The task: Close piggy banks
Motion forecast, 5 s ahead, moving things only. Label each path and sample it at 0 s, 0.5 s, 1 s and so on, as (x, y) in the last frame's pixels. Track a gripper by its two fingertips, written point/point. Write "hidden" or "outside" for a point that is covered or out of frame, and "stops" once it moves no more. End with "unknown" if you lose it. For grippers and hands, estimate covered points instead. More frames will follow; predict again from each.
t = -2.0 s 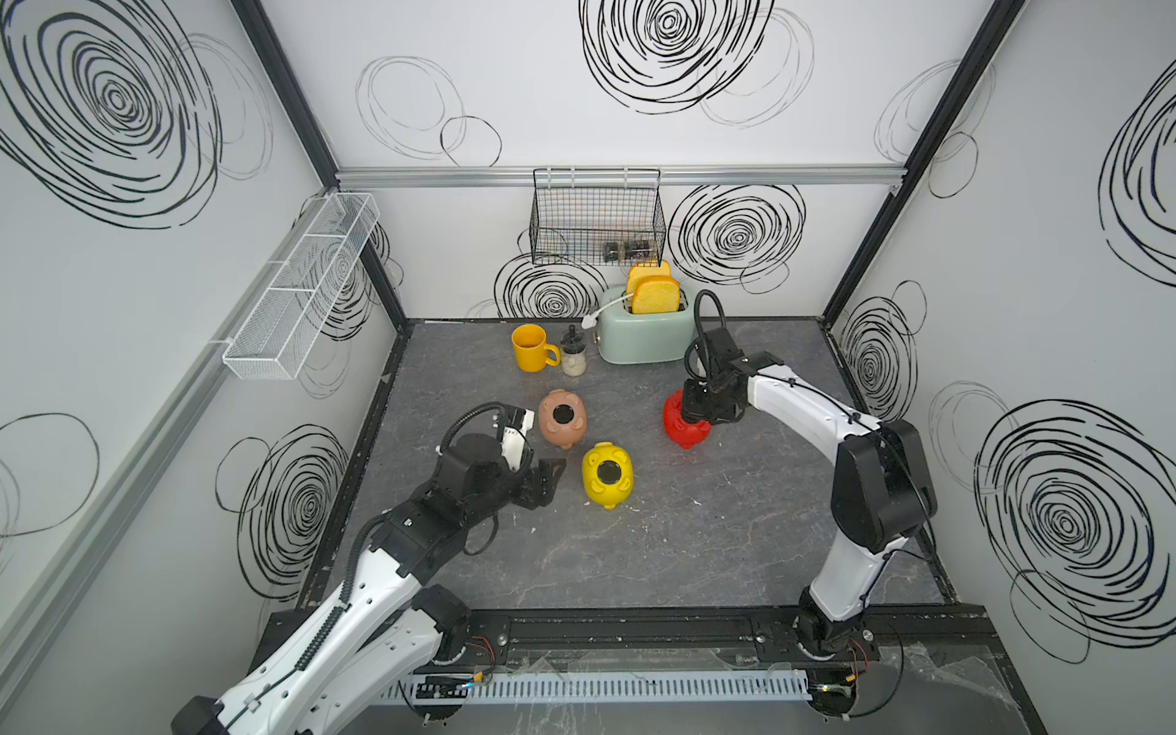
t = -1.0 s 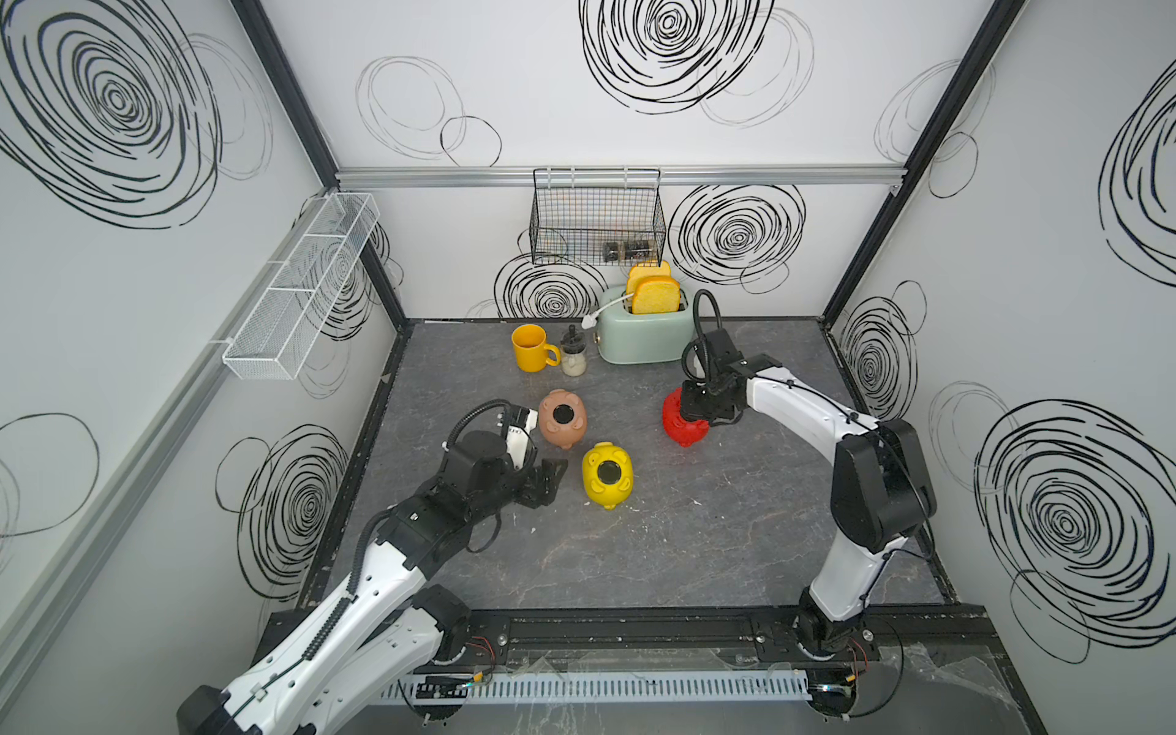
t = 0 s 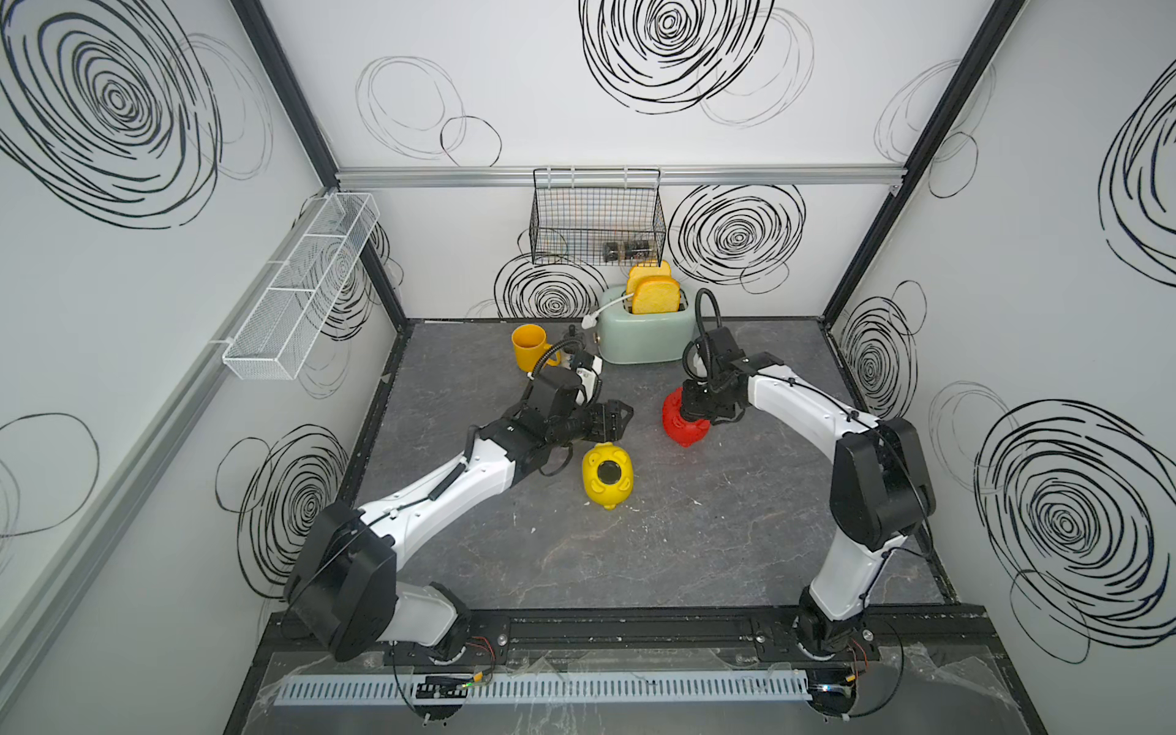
robot's left gripper: (603, 409)/(633, 412) (635, 393)/(664, 394) (649, 386)/(676, 385) (668, 393)/(694, 392) (667, 398)/(688, 398) (665, 402)/(686, 401) (669, 389)/(691, 387) stops

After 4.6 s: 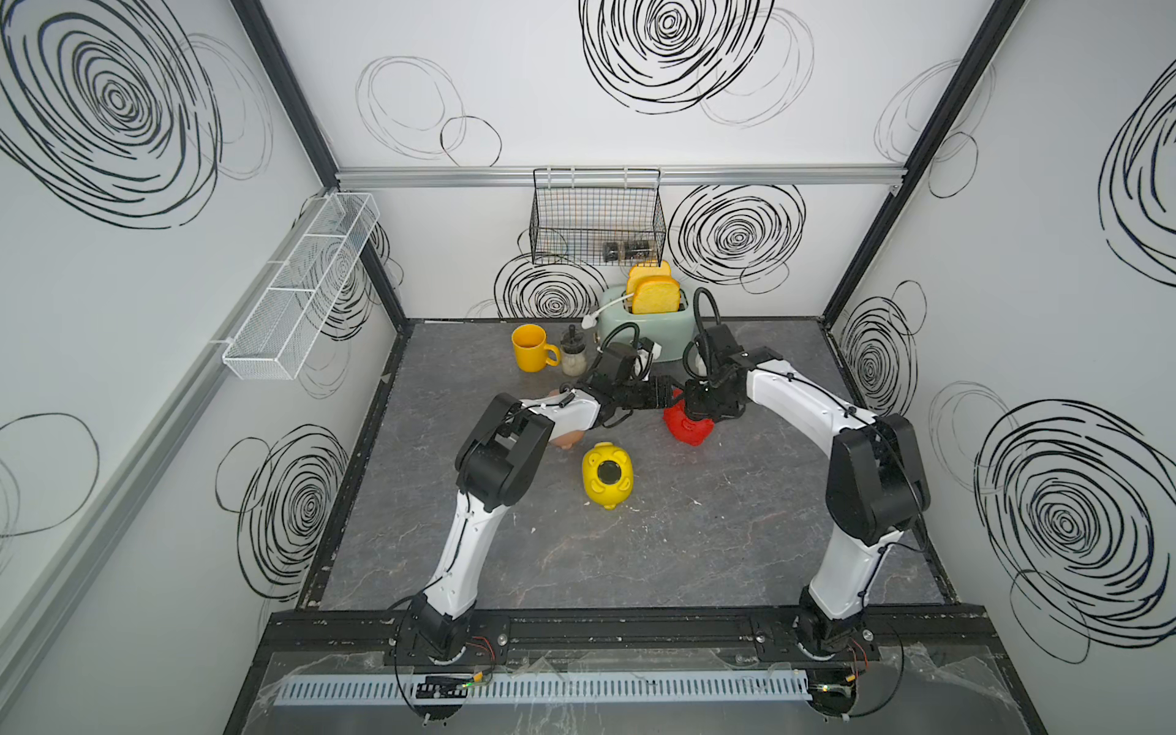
robot's right gripper: (693, 413)/(694, 413) (693, 413)/(694, 413) (695, 413)/(696, 413) (694, 413)/(695, 413) (693, 412)/(697, 416) (696, 412)/(702, 416) (699, 409)/(707, 413) (700, 404)/(710, 406) (717, 446)/(728, 443) (722, 464)/(735, 460) (728, 460)/(742, 456)

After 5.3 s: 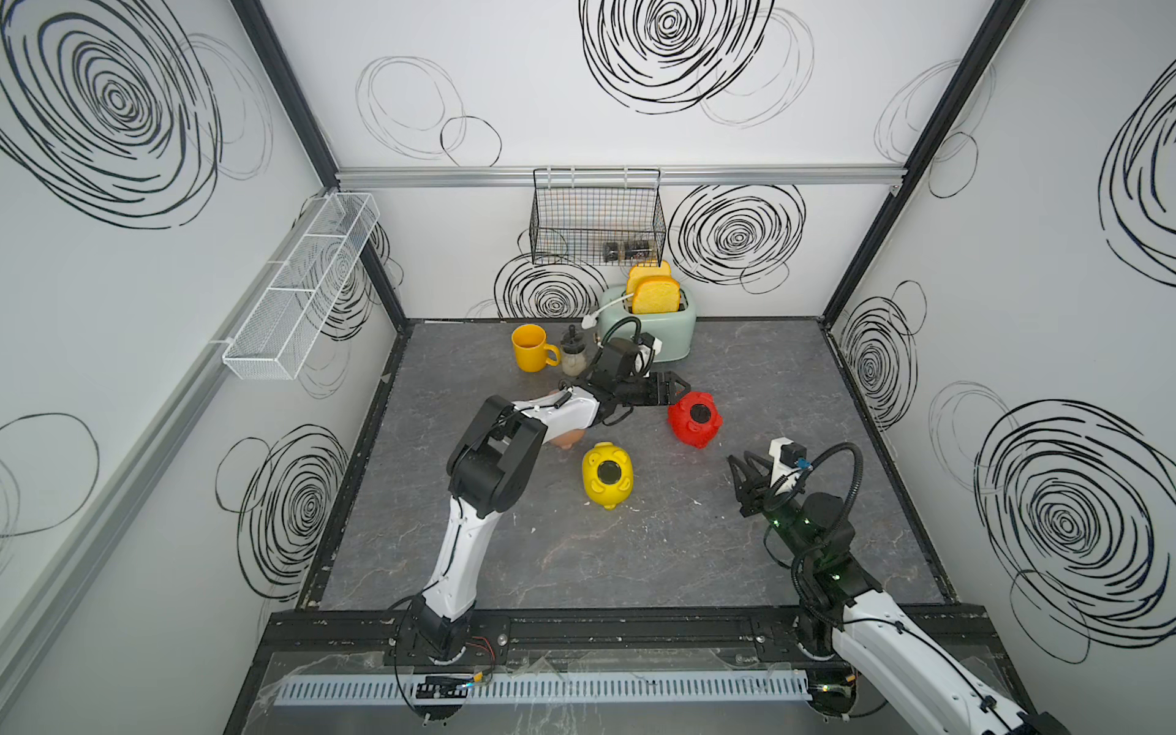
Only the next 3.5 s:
robot's left gripper: (669, 389)/(692, 388) (630, 368)/(658, 371) (509, 425)/(549, 426) (437, 449)/(489, 439) (418, 441)/(468, 428) (447, 427)/(491, 422) (454, 414)/(499, 411) (454, 414)/(499, 411)
robot's right gripper: (729, 458)/(743, 454) (732, 456)/(746, 453) (743, 452)/(758, 452) (778, 424)/(796, 427) (797, 443)/(815, 449) (771, 423)/(792, 425) (756, 415)/(799, 417) (757, 417)/(800, 419)

